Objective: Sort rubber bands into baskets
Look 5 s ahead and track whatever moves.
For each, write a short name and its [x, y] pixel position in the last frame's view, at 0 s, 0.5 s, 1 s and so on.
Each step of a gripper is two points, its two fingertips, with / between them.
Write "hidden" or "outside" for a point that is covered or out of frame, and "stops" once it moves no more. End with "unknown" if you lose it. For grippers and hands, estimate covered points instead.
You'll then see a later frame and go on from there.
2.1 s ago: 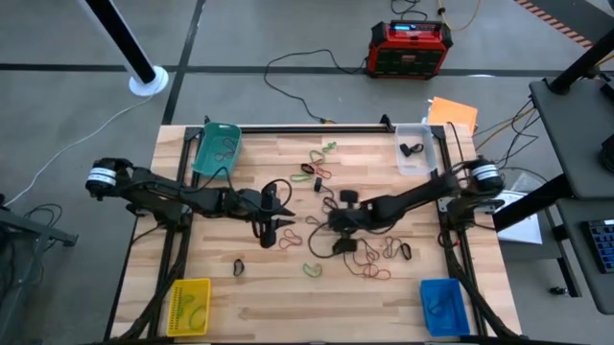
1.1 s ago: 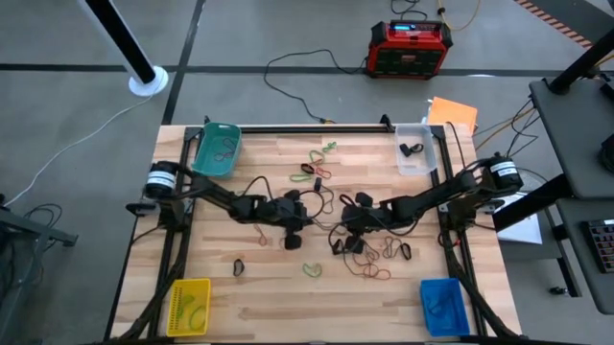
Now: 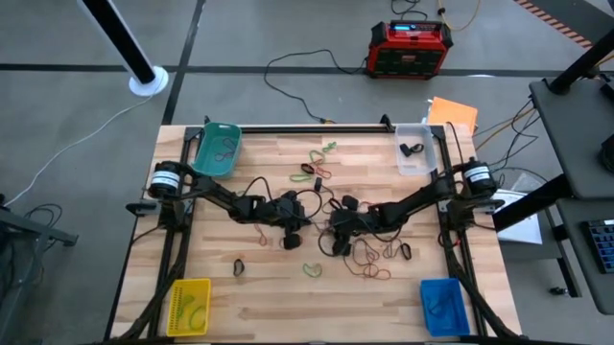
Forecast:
thin dark rubber band: [325, 225] [325, 225] hidden hidden hidden [353, 243] hidden [443, 320] [432, 312] [434, 308] [436, 308]
robot's left gripper: [309, 224]/[309, 224] [309, 225]/[309, 225] [309, 226]/[309, 226] [304, 225]/[304, 225] [304, 211]/[304, 213] [308, 205]/[308, 207] [308, 205]/[309, 207] [308, 205]/[309, 207] [309, 220]/[309, 222] [298, 241]/[298, 243] [290, 244]/[290, 246]
robot's right gripper: [325, 229]/[326, 222] [317, 231]/[318, 218] [309, 232]/[310, 223] [310, 225]/[310, 225] [323, 222]/[323, 222] [375, 264]/[375, 264] [441, 306]/[441, 306] [455, 298]/[457, 295] [411, 276]/[415, 269] [380, 251]/[381, 245] [354, 222]/[354, 219]

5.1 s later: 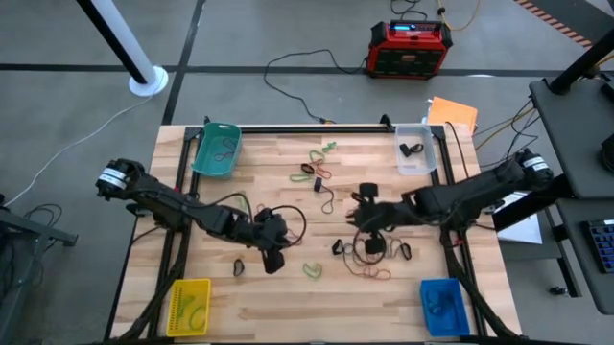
robot's left gripper: [290, 244]/[290, 246] [290, 239]/[291, 241] [291, 241]/[291, 242] [300, 249]/[301, 250] [297, 251]/[298, 253] [291, 250]/[292, 251] [286, 233]/[290, 243] [289, 234]/[293, 246] [292, 236]/[295, 248] [292, 241]/[293, 242] [297, 234]/[297, 234]
robot's right gripper: [347, 221]/[347, 218] [331, 182]/[331, 179] [331, 185]/[331, 182] [331, 185]/[331, 182] [338, 187]/[338, 184] [352, 192]/[352, 189] [353, 196]/[353, 193] [354, 201]/[354, 198] [355, 201]/[354, 199] [354, 201]/[354, 198] [357, 195]/[357, 195]

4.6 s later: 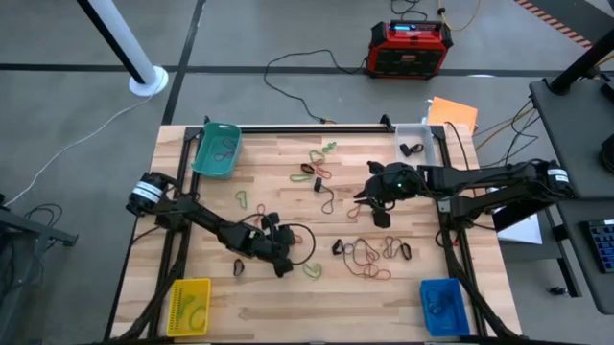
red rubber band: [290, 240] [293, 230] hidden hidden hidden hidden hidden hidden hidden [218, 155] [218, 155]
robot's left gripper: [293, 240]/[293, 240] [294, 231]/[294, 231] [275, 195]/[275, 195] [231, 149]/[231, 149] [216, 143]/[216, 143] [222, 152]/[222, 152] [219, 148]/[223, 151] [234, 145]/[239, 149] [249, 174]/[252, 180] [255, 204]/[256, 210] [262, 202]/[263, 209]
robot's right gripper: [354, 201]/[354, 198] [357, 195]/[357, 195] [355, 194]/[355, 194] [345, 176]/[345, 176] [336, 144]/[336, 144] [335, 147]/[335, 147] [334, 149]/[334, 149] [330, 152]/[330, 152] [327, 159]/[327, 159] [324, 167]/[324, 167] [326, 173]/[326, 173]

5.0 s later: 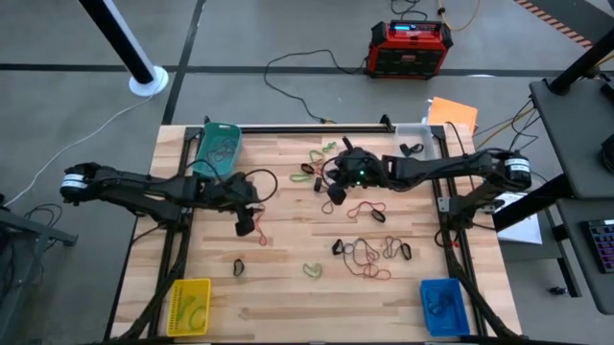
robot's left gripper: [262, 202]/[263, 209] [268, 194]/[268, 201] [265, 197]/[265, 204] [260, 194]/[261, 201] [262, 193]/[264, 200] [262, 192]/[264, 199] stops
robot's right gripper: [326, 173]/[326, 173] [317, 178]/[317, 178] [320, 183]/[321, 182] [313, 185]/[322, 180] [311, 186]/[321, 181] [314, 185]/[318, 182] [318, 184]/[318, 184] [340, 164]/[340, 164] [405, 142]/[405, 142] [409, 145]/[411, 144] [405, 145]/[413, 143]

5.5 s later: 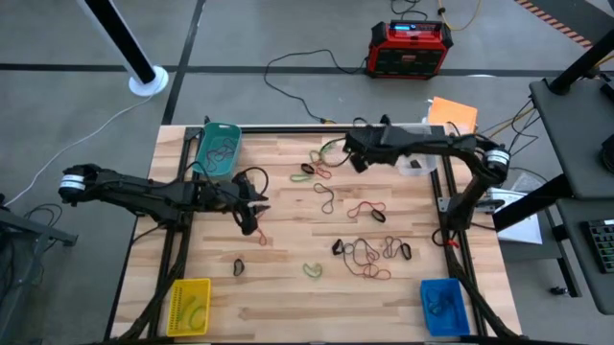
robot's left gripper: [268, 200]/[270, 207] [263, 223]/[265, 227] [264, 224]/[267, 225] [260, 242]/[263, 245] [251, 233]/[253, 237] [248, 207]/[248, 211] [245, 207]/[245, 211] [244, 202]/[244, 208] [244, 202]/[245, 210] [244, 208]/[244, 209] [251, 212]/[251, 212]
robot's right gripper: [372, 151]/[380, 146] [350, 173]/[355, 164] [348, 183]/[352, 174] [347, 184]/[351, 176] [349, 185]/[351, 177] [339, 181]/[341, 172] stops

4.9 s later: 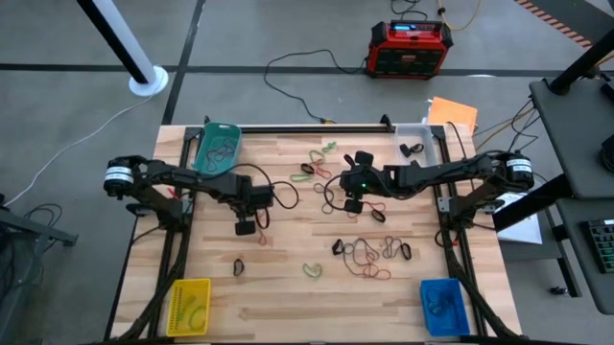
robot's left gripper: [249, 210]/[249, 210] [253, 233]/[253, 233] [238, 277]/[238, 277] [197, 303]/[197, 304] [185, 301]/[185, 301] [183, 296]/[186, 301] [242, 282]/[243, 291] [281, 243]/[280, 248] [278, 203]/[278, 205] [273, 194]/[273, 197] [276, 191]/[276, 194]
robot's right gripper: [339, 184]/[341, 175] [340, 184]/[342, 176] [340, 184]/[342, 176] [339, 184]/[341, 176] [339, 184]/[341, 176] [339, 184]/[341, 176] [335, 186]/[337, 178] [333, 189]/[334, 180] [337, 190]/[340, 182] [354, 217]/[357, 209] [326, 206]/[329, 196]

